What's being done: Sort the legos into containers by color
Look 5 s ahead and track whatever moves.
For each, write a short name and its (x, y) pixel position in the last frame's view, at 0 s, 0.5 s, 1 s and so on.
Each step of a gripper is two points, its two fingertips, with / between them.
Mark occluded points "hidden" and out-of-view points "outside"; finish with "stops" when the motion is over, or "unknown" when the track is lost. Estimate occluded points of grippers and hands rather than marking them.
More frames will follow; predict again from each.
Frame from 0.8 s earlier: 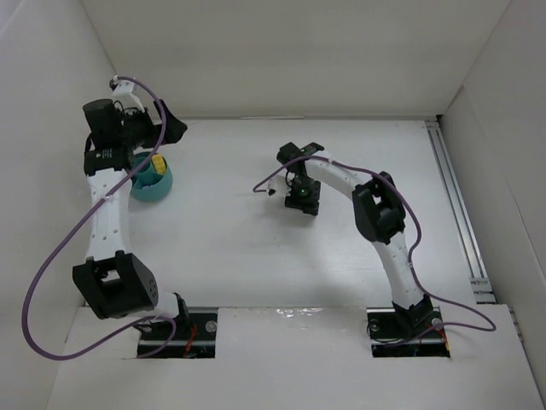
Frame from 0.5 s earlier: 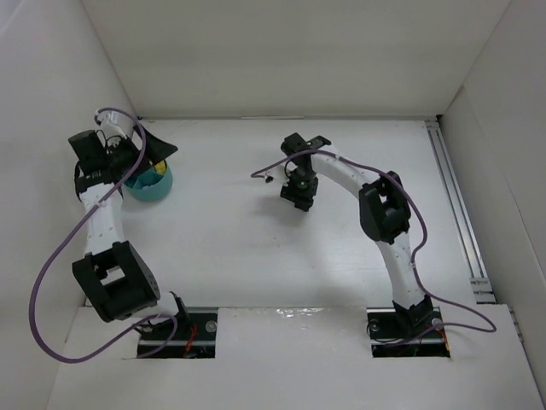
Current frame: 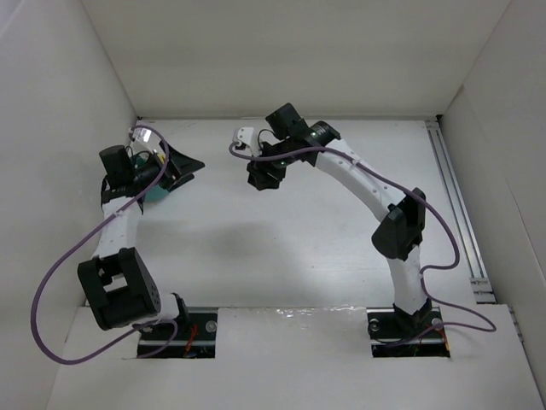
small dark lego brick: hidden hidden hidden hidden (226, 190) (197, 186) (159, 181) (122, 176) hidden hidden hidden
robot's left gripper: (193, 174)/(203, 163) (215, 177)/(221, 169) (223, 180)/(229, 174) (228, 180)/(230, 178) (226, 179)/(227, 179) (153, 158)/(155, 157) (113, 166)/(115, 165) (112, 164)/(114, 163) (123, 164)/(125, 163) (119, 166)/(121, 165) (117, 168)/(124, 164)
robot's right gripper: (258, 188)/(260, 175) (238, 194)/(241, 181) (233, 194)/(236, 180) (229, 194)/(231, 180) (235, 205)/(242, 181) (267, 199)/(278, 178) (263, 197)/(274, 177) (267, 190)/(279, 173) stops

